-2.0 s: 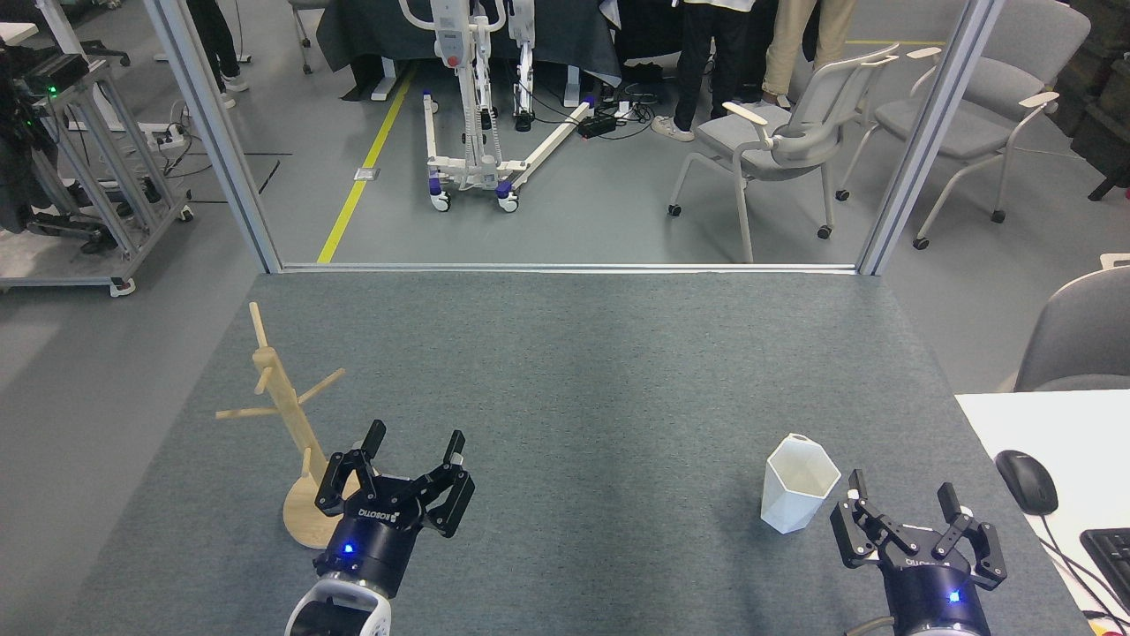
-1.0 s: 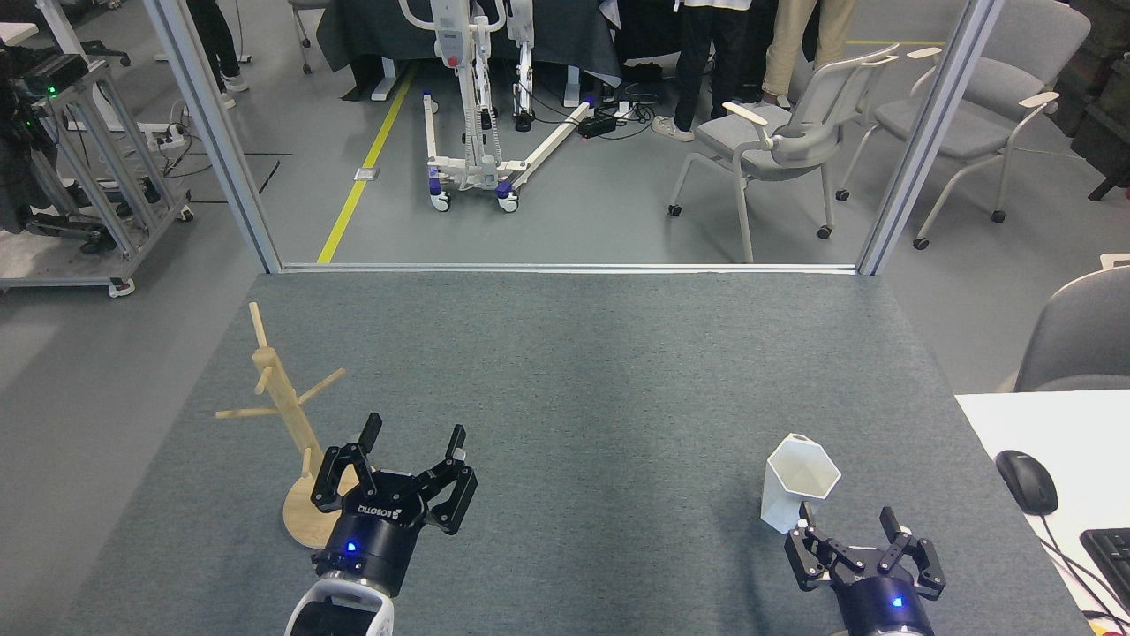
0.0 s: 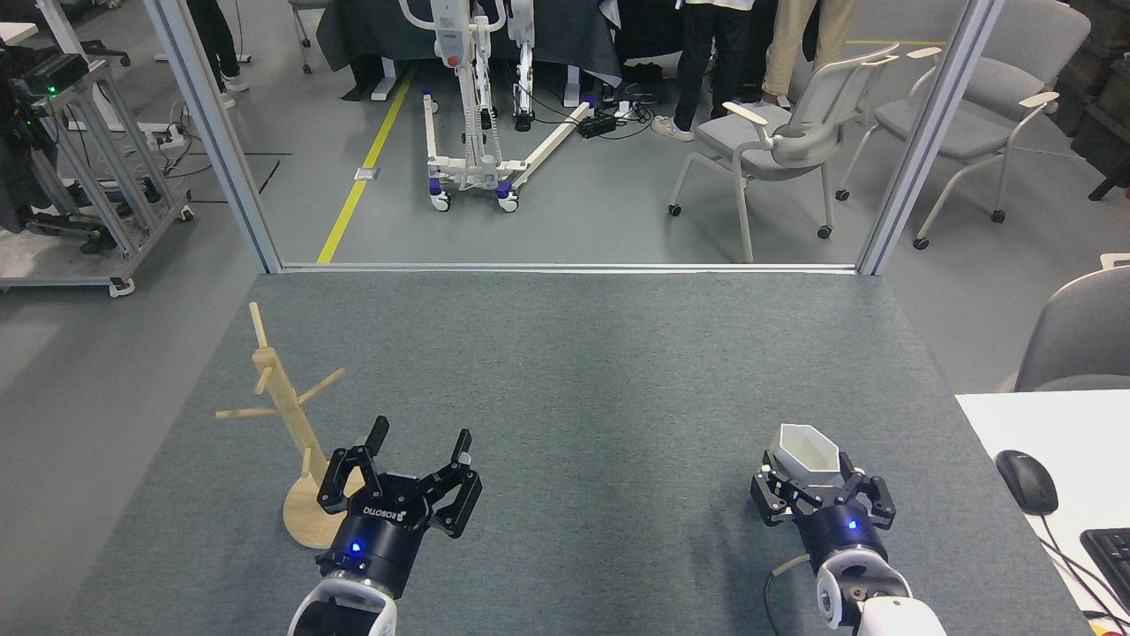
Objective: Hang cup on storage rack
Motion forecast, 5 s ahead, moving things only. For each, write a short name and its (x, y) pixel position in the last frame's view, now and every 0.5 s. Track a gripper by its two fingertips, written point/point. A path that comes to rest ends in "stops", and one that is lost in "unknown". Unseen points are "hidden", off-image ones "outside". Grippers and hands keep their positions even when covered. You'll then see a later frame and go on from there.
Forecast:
white hexagonal cup: (798, 473) (793, 470) (796, 423) (758, 313) (643, 261) (577, 308) (566, 329) (553, 344) (547, 345) (550, 351) (527, 388)
robot's left gripper: (377, 413)/(453, 423) (377, 416)/(454, 425) (381, 422)/(457, 431) (408, 423)/(482, 438) (454, 436)/(525, 459) (497, 410)/(567, 439) (493, 378)/(567, 395) (501, 357)/(575, 374) (526, 332)/(576, 340) (561, 340)/(561, 340) (568, 349)/(568, 349)
robot's right gripper: (837, 460)/(769, 460) (806, 446)/(776, 446) (801, 402)/(793, 402) (760, 289)/(757, 289) (638, 239)/(636, 239) (573, 290)/(569, 290) (562, 314)/(557, 315) (553, 323)/(547, 324) (573, 330)/(501, 344) (581, 306)/(493, 323) (664, 207)/(559, 215)

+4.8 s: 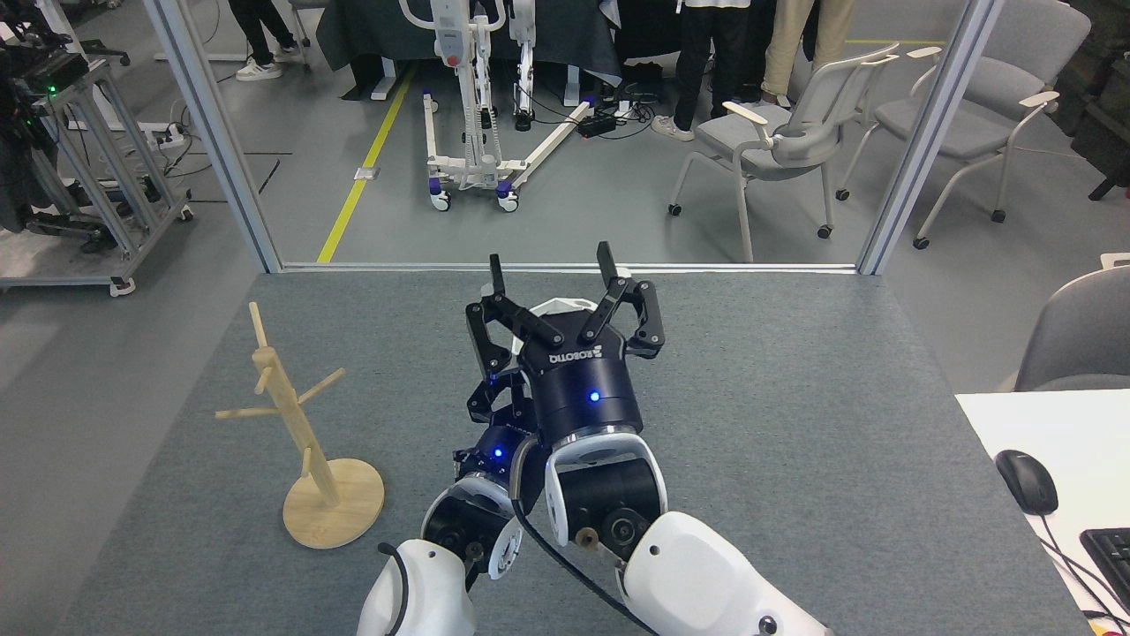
white hexagonal cup: (553, 352) (501, 426) (442, 499) (298, 516) (209, 492) (198, 471) (206, 460) (216, 458) (225, 458) (223, 464) (221, 466)
robot's left gripper: (567, 346)/(567, 346) (565, 374)/(565, 374) (427, 480)/(427, 480) (273, 517)/(273, 517) (178, 487)/(178, 487) (172, 466)/(172, 466) (179, 453)/(179, 453) (189, 451)/(189, 451) (201, 450)/(201, 450) (198, 460)/(198, 460) (193, 462)/(194, 462)
robot's right gripper: (600, 245)/(500, 259) (778, 221)/(686, 222) (907, 400)/(836, 392) (896, 462)/(825, 448) (878, 458)/(806, 450) (873, 460)/(802, 452) (865, 470)/(794, 464) (861, 474)/(791, 468) (851, 477)/(781, 472) stops

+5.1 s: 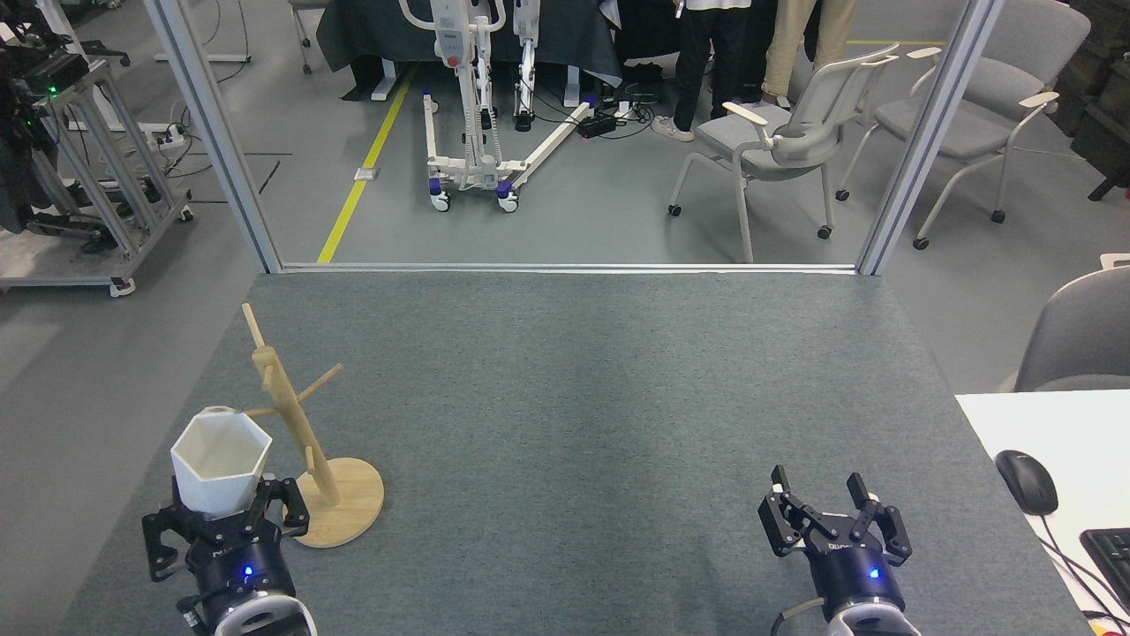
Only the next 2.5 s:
white hexagonal cup: (221, 466) (235, 466) (237, 465) (257, 461) stops
robot's left gripper: (194, 462)/(195, 462) (164, 481)/(254, 458) (172, 487)/(261, 465) (261, 537)/(342, 526) (445, 482)/(519, 496) (485, 421)/(560, 435)
robot's right gripper: (849, 478)/(779, 474) (848, 478)/(778, 473) (849, 477)/(780, 473) (852, 459)/(781, 455) (887, 424)/(812, 419) (900, 449)/(824, 440)

